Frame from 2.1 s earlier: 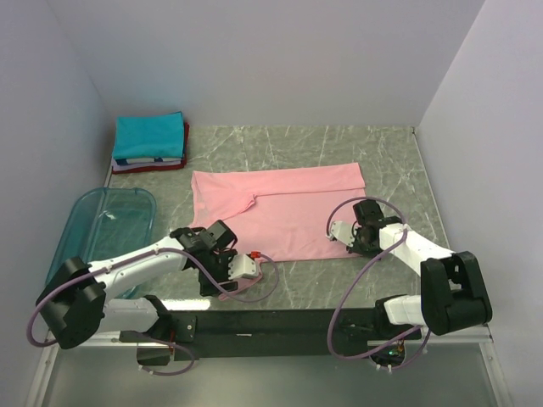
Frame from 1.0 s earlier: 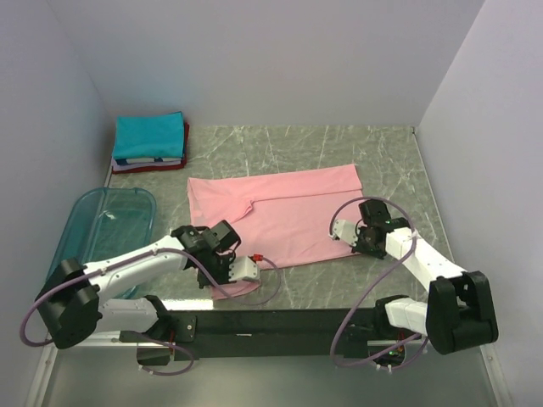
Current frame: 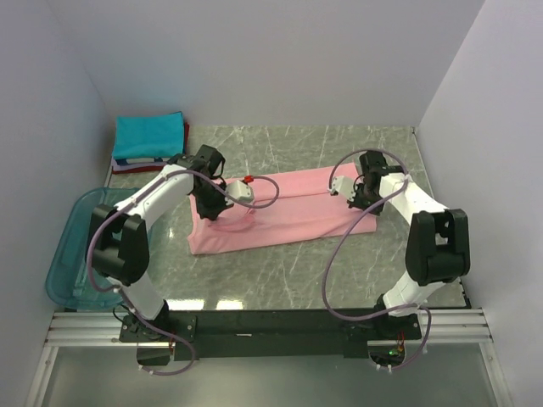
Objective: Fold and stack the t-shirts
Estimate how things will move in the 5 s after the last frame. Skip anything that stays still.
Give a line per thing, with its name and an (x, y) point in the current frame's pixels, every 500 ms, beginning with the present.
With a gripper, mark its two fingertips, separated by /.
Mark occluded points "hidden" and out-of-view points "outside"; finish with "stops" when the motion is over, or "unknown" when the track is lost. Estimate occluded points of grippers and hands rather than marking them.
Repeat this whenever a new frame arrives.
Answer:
robot's left gripper: (215, 220)/(215, 220) (214, 215)/(214, 215) (212, 214)/(212, 214) (212, 213)/(212, 213) (201, 202)/(206, 212) (194, 225)/(204, 232) (196, 236)/(206, 241) (201, 242)/(201, 242) (197, 243)/(203, 246) (207, 221)/(214, 224) (211, 228)/(218, 229)
robot's right gripper: (372, 212)/(372, 212) (369, 209)/(369, 209) (368, 207)/(368, 207) (367, 203)/(367, 203) (366, 202)/(373, 188) (372, 210)/(384, 205) (366, 221)/(377, 219) (374, 221)/(374, 221) (371, 223)/(381, 221) (307, 198)/(311, 196) (282, 199)/(286, 198)

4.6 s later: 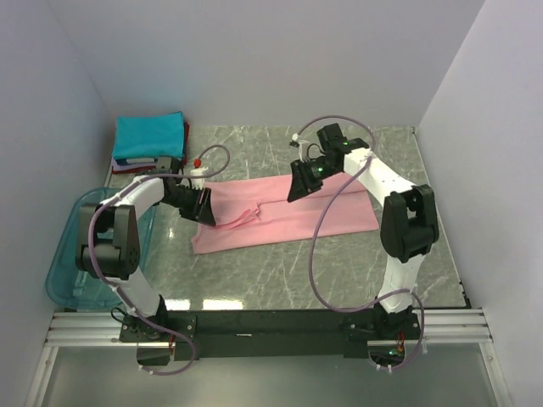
robot's left gripper: (209, 223)/(216, 224) (214, 227)/(216, 227) (217, 204)/(217, 204) (211, 199)/(215, 200) (240, 216)/(243, 217) (247, 203)/(249, 204) (240, 197)/(246, 198) (211, 185)/(217, 186) (196, 192)/(202, 192) (198, 190)/(203, 189) (201, 187)/(205, 186)
robot's right gripper: (288, 200)/(292, 199) (284, 202)/(288, 201) (304, 206)/(307, 205) (327, 208)/(330, 207) (344, 200)/(348, 200) (347, 205)/(351, 205) (342, 184)/(347, 183) (341, 185)/(346, 183) (344, 185)/(349, 183) (346, 182)/(351, 180) (348, 180)/(352, 177)

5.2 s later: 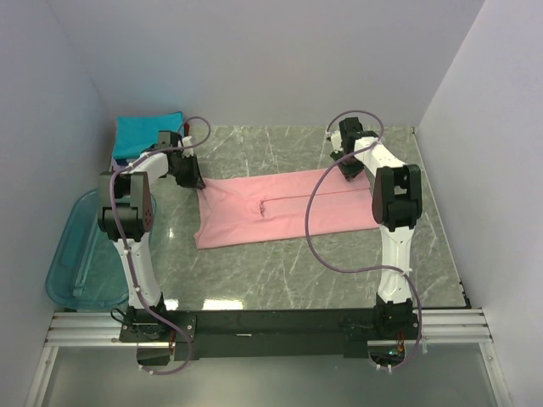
pink t-shirt: (284, 208) (284, 206) (284, 204) (284, 204) (284, 203) (277, 211) (271, 219) (262, 235) (264, 225) stops
robot's left gripper: (203, 187)/(205, 186) (198, 186)/(198, 186) (190, 178)/(197, 177) (222, 224)/(226, 225) (211, 210)/(215, 210) (209, 165)/(215, 166) (223, 191)/(229, 192) (230, 188)/(236, 188) (244, 169)/(251, 169) (238, 168)/(245, 168) (238, 204)/(244, 203)
robot's right gripper: (348, 180)/(352, 178) (349, 179)/(352, 177) (347, 179)/(352, 177) (347, 176)/(351, 174) (348, 200)/(350, 198) (315, 242)/(317, 239) (313, 234)/(314, 232) (281, 278)/(283, 274) (308, 201)/(312, 199) (291, 191)/(294, 190) (291, 205)/(291, 205)

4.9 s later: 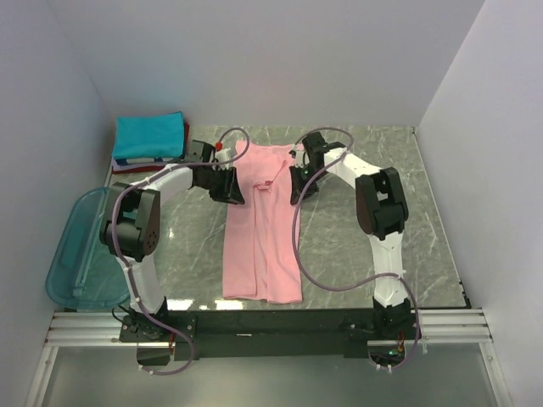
pink t-shirt: (264, 224) (266, 215) (266, 208) (266, 206) (266, 206) (266, 206) (266, 206) (266, 209) (266, 203) (267, 192) (267, 185)
robot's left gripper: (238, 203)/(244, 203) (239, 205)/(245, 204) (237, 191)/(250, 191) (207, 130)/(228, 153) (221, 249)/(221, 277) (229, 267)/(226, 285) (232, 266)/(230, 277) (230, 276)/(230, 276) (231, 259)/(231, 259) (232, 220)/(232, 220) (233, 193)/(233, 193)
robot's right gripper: (291, 204)/(291, 204) (293, 193)/(293, 193) (291, 182)/(300, 180) (297, 149)/(314, 129) (306, 267)/(306, 247) (301, 285)/(299, 269) (296, 274)/(295, 266) (299, 273)/(299, 273) (302, 255)/(302, 255) (299, 217)/(299, 217) (297, 193)/(297, 193)

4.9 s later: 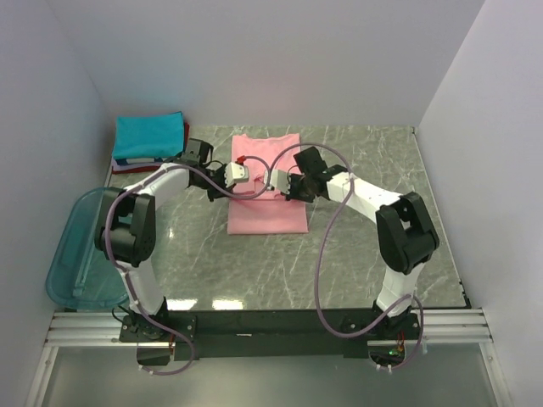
robot's left gripper: (233, 195)/(233, 195) (232, 179)/(234, 189) (218, 179)/(222, 190) (228, 222)/(229, 236) (234, 209)/(235, 214) (253, 226)/(258, 224) (258, 223)/(263, 217) (255, 227)/(260, 218) (243, 227)/(248, 220) (228, 214)/(237, 218) (233, 219)/(236, 232)
robot's right gripper: (297, 195)/(297, 195) (297, 194)/(298, 182) (302, 182)/(304, 177) (302, 232)/(303, 227) (296, 215)/(299, 211) (266, 219)/(274, 220) (261, 221)/(270, 227) (267, 223)/(275, 231) (283, 225)/(291, 233) (296, 209)/(306, 208) (302, 226)/(305, 219)

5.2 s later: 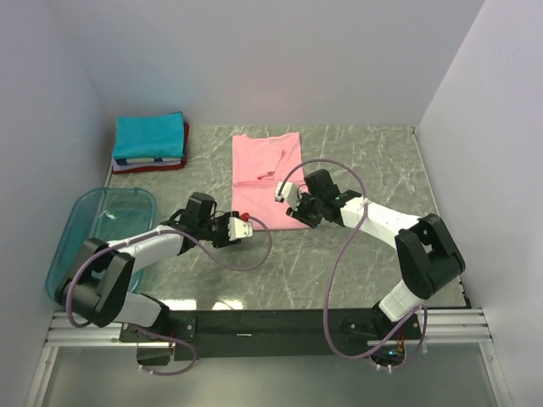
pink t-shirt: (269, 183) (269, 183) (269, 183) (268, 183) (267, 202) (268, 229) (268, 225) (268, 250) (268, 266) stops
robot's left gripper: (238, 227)/(239, 239) (240, 224)/(240, 234) (240, 229)/(240, 229) (239, 218)/(239, 218) (231, 240)/(231, 240) (230, 224)/(230, 224) (234, 210)/(234, 210) (228, 241)/(229, 243) (254, 237)/(254, 248) (267, 247)/(266, 258) (270, 248)/(270, 252)
robot's right gripper: (300, 221)/(302, 214) (303, 231)/(305, 222) (304, 224)/(304, 224) (301, 215)/(301, 215) (306, 241)/(306, 241) (306, 227)/(306, 227) (298, 210)/(298, 210) (300, 251)/(302, 247) (289, 216)/(291, 215) (283, 214)/(284, 214) (283, 217)/(284, 217)

